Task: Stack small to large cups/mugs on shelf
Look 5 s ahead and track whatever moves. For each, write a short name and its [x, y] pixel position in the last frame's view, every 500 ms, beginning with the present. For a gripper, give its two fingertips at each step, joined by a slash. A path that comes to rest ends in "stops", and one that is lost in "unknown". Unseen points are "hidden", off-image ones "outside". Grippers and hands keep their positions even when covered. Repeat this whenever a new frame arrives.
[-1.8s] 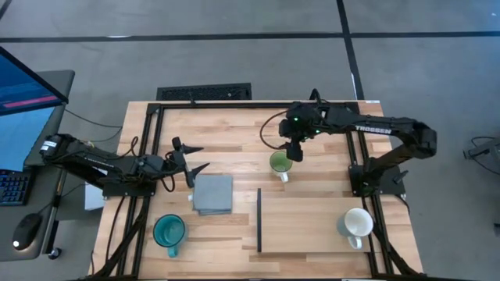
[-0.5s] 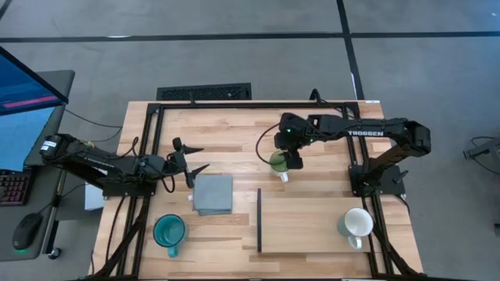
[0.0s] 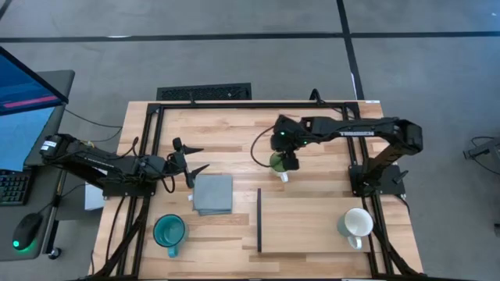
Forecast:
white mug with green interior: [281, 164] [281, 164] [283, 164] [283, 162] [295, 178] [308, 197] [317, 212] [321, 220] [322, 222] stops
robot's right gripper: [278, 156]/[277, 144] [279, 159]/[278, 149] [279, 155]/[278, 153] [281, 153]/[282, 151] [290, 159]/[290, 158] [309, 179]/[309, 177] [318, 201]/[318, 200] [322, 206]/[323, 205] [324, 210]/[324, 209] [324, 212]/[326, 207] [324, 212]/[326, 205]

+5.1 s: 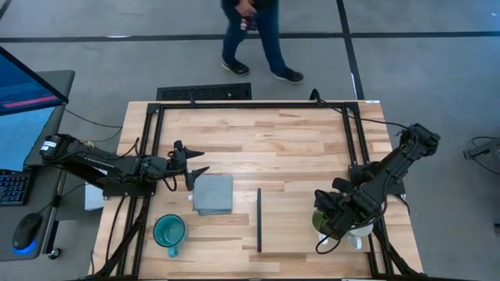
robot's right gripper: [324, 212]/[326, 204] [324, 212]/[326, 204] [324, 212]/[327, 203] [324, 215]/[328, 200] [323, 210]/[327, 195] [319, 189]/[324, 173] [323, 141]/[332, 125] [330, 132]/[338, 117] [321, 140]/[327, 126] [312, 137]/[317, 123] [315, 129]/[320, 116]

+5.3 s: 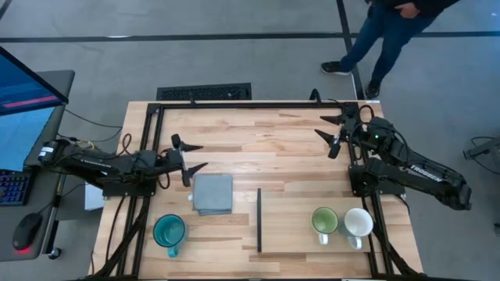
robot's left gripper: [204, 147]/[208, 162] [189, 141]/[194, 156] [189, 146]/[193, 159] [189, 146]/[193, 160] [193, 164]/[190, 179] [191, 179]/[185, 192] [187, 178]/[181, 190] [179, 181]/[178, 194] [173, 202]/[172, 215] [173, 211]/[172, 226] [172, 212]/[172, 220]

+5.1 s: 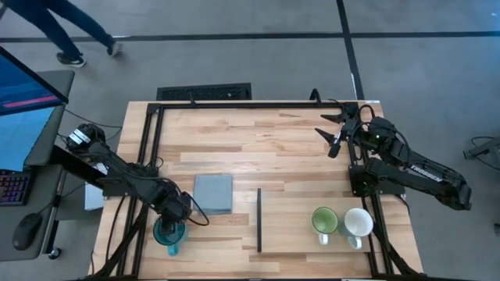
teal mug: [170, 232] [179, 222] [206, 191] [222, 171] [249, 165] [277, 178] [283, 197] [286, 209] [286, 216] [281, 218] [278, 219]
folded gray cloth: [212, 194] [215, 192] [225, 180] stops
robot's left gripper: [172, 212]/[172, 218] [179, 208]/[179, 208] [199, 180]/[200, 180] [214, 150]/[214, 150] [245, 146]/[245, 146] [275, 161]/[275, 161] [283, 181]/[283, 181] [286, 194]/[286, 195] [289, 201]/[289, 202] [281, 201]/[281, 201] [278, 204]/[278, 204]
robot's right gripper: [315, 129]/[321, 115] [315, 131]/[320, 118] [314, 134]/[319, 121] [314, 134]/[319, 121] [314, 136]/[319, 123] [315, 141]/[320, 129] stops

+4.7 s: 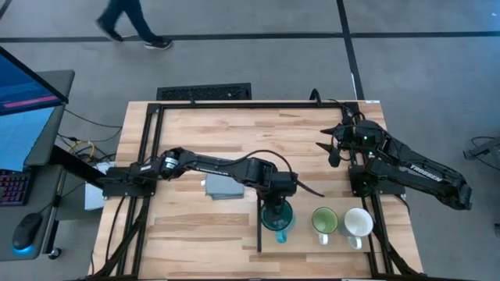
robot's left gripper: [279, 203]/[279, 203] [277, 204]/[277, 205] [278, 207]/[278, 208] [278, 207]/[278, 210] [282, 207]/[282, 210] [285, 206]/[285, 209] [285, 206]/[285, 210] [286, 205]/[286, 209] [286, 203]/[286, 212] [286, 184]/[285, 196] [266, 138]/[264, 154]

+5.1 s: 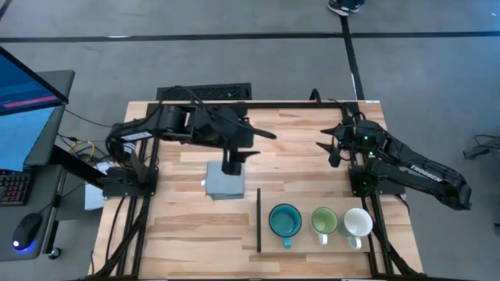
robot's left gripper: [261, 134]/[259, 150] [243, 119]/[244, 135] [230, 118]/[232, 134] [199, 134]/[202, 148] [182, 138]/[186, 151] [187, 148]/[189, 160] [185, 136]/[190, 147] [189, 135]/[193, 146] stops
robot's right gripper: [316, 143]/[320, 131] [316, 144]/[320, 131] [314, 144]/[317, 131] [313, 150]/[314, 135] [312, 150]/[313, 135] [314, 162]/[312, 147] [319, 152]/[318, 137] [319, 154]/[318, 141] [320, 157]/[318, 143] [321, 147]/[322, 134] [320, 143]/[322, 131]

